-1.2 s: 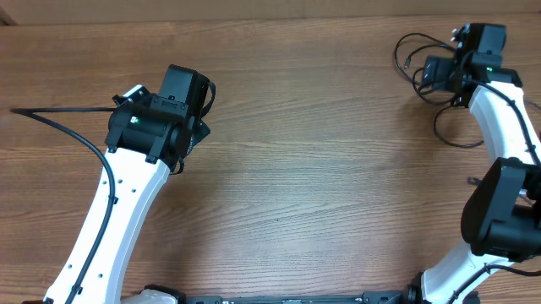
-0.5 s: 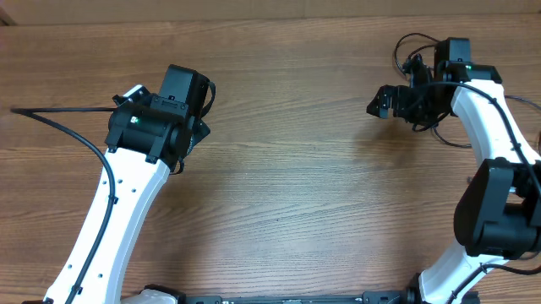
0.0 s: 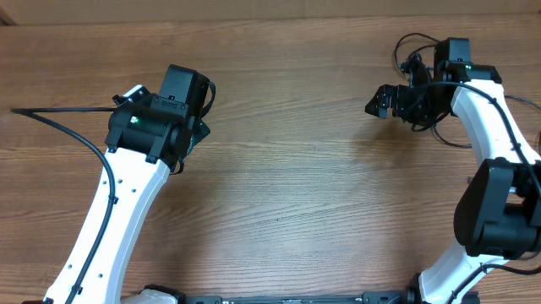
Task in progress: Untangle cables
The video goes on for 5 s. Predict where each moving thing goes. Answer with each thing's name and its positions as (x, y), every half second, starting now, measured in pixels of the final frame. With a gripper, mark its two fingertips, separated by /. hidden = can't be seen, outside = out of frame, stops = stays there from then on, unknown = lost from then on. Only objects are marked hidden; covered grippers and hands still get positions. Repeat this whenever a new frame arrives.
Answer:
robot's left gripper: (144, 160)/(183, 129) (144, 160)/(183, 129) (158, 136)/(193, 103) (166, 148)/(198, 119) (166, 155)/(198, 141) (159, 163)/(197, 158) (156, 186)/(195, 180) (148, 179)/(189, 176) stops

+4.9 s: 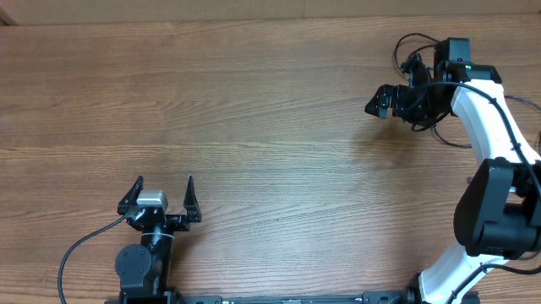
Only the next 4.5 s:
robot's right gripper: (369, 110)/(401, 116) (369, 110)/(402, 116) (370, 95)/(403, 99) (354, 104)/(391, 95) (364, 147)/(407, 132) (365, 166)/(407, 151) (364, 182)/(406, 168) (368, 180)/(411, 165) stops

